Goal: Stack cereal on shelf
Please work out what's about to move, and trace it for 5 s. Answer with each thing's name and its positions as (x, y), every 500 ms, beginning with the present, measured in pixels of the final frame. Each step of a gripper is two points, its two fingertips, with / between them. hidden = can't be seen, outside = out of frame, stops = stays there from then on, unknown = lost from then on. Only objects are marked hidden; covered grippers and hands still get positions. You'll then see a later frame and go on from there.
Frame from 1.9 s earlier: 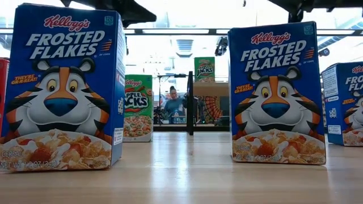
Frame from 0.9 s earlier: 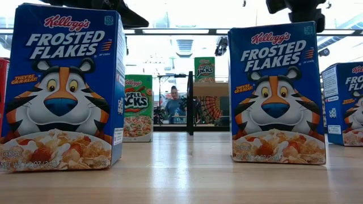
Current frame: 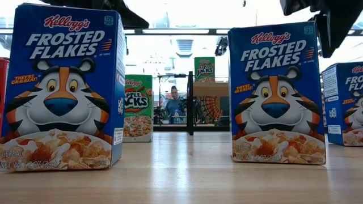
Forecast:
blue Frosted Flakes box: (355, 104) (355, 104) (355, 104) (354, 103) (329, 73) hidden hidden hidden hidden hidden hidden
robot's right gripper: (339, 45)/(330, 55) (359, 48)/(342, 60) outside/(343, 74) outside/(350, 73) (342, 47)/(333, 54) (264, 15)/(264, 22) (251, 32)/(254, 33) (265, 33)/(266, 33) (274, 33)/(275, 32) (283, 47)/(281, 46) (281, 57)/(278, 56)

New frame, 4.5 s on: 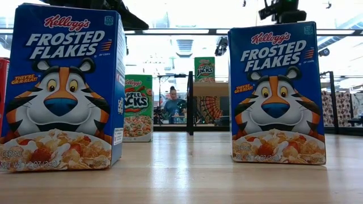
robot's left gripper: (149, 29)/(148, 28) (149, 29)/(148, 28) (149, 29)/(148, 28) (149, 29)/(148, 28) (148, 30)/(148, 29) (148, 31)/(147, 30) (147, 33)/(146, 32) (143, 39)/(143, 39) (145, 36)/(144, 36) stops
robot's right gripper: (283, 47)/(281, 46) (281, 57)/(278, 56) (283, 56)/(279, 54) (279, 49)/(276, 46) (265, 38)/(267, 40) (286, 59)/(286, 59) (288, 68)/(288, 68) (285, 77)/(285, 77) (282, 83)/(282, 83) (282, 80)/(282, 80) (278, 80)/(278, 80)

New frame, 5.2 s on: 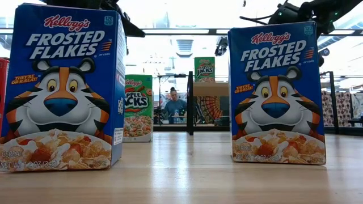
robot's left gripper: (145, 36)/(144, 36) (145, 37)/(144, 36) (145, 37)/(144, 36) (145, 37)/(144, 36) (145, 37)/(144, 36) (147, 32)/(147, 31) (153, 22)/(153, 21) (153, 22)/(153, 21) (152, 25)/(152, 24) stops
robot's right gripper: (279, 79)/(279, 79) (279, 77)/(279, 77) (279, 77)/(279, 77) (278, 81)/(278, 81) (278, 79)/(278, 79) (263, 64)/(263, 64) (245, 37)/(245, 37) (234, 32)/(234, 32) (238, 38)/(238, 38) (245, 51)/(245, 51) (243, 52)/(243, 52)

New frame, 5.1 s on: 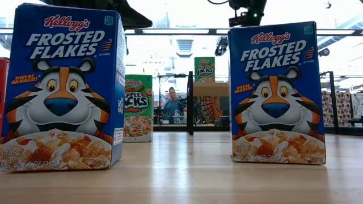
robot's right gripper: (244, 54)/(243, 53) (248, 57)/(243, 55) (249, 51)/(243, 50) (246, 58)/(241, 57) (242, 57)/(240, 56) (240, 56)/(239, 56) (236, 44)/(237, 45) (239, 54)/(239, 54) (235, 63)/(235, 63) (235, 60)/(235, 60) (265, 50)/(265, 50)

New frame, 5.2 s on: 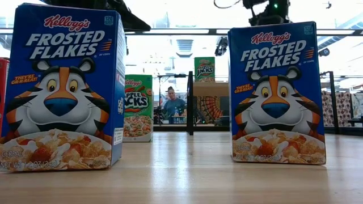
robot's left gripper: (150, 30)/(150, 30) (150, 30)/(150, 30) (150, 30)/(150, 30) (150, 31)/(150, 31) (150, 32)/(149, 32) (150, 32)/(149, 32) (150, 32)/(149, 32) (150, 32)/(149, 32) (150, 32)/(149, 31) (150, 32)/(150, 31) (155, 43)/(155, 42)
robot's right gripper: (275, 53)/(275, 53) (282, 65)/(282, 65) (280, 68)/(280, 68) (281, 67)/(281, 67) (280, 76)/(280, 76) (279, 83)/(279, 83) (278, 82)/(278, 82) (276, 82)/(276, 82) (273, 74)/(273, 74) (250, 49)/(250, 49) (245, 46)/(245, 46)

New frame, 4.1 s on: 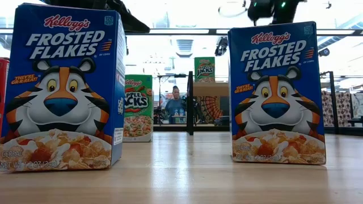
robot's left gripper: (150, 32)/(149, 31) (151, 34)/(150, 33) (156, 44)/(156, 44) (176, 34)/(176, 33) (191, 35)/(191, 34) (205, 57)/(206, 57) (205, 66)/(207, 66) (208, 68)/(209, 68) stops
robot's right gripper: (268, 69)/(268, 69) (247, 46)/(247, 46) (245, 47)/(245, 47) (247, 38)/(247, 38) (249, 36)/(249, 36) stops

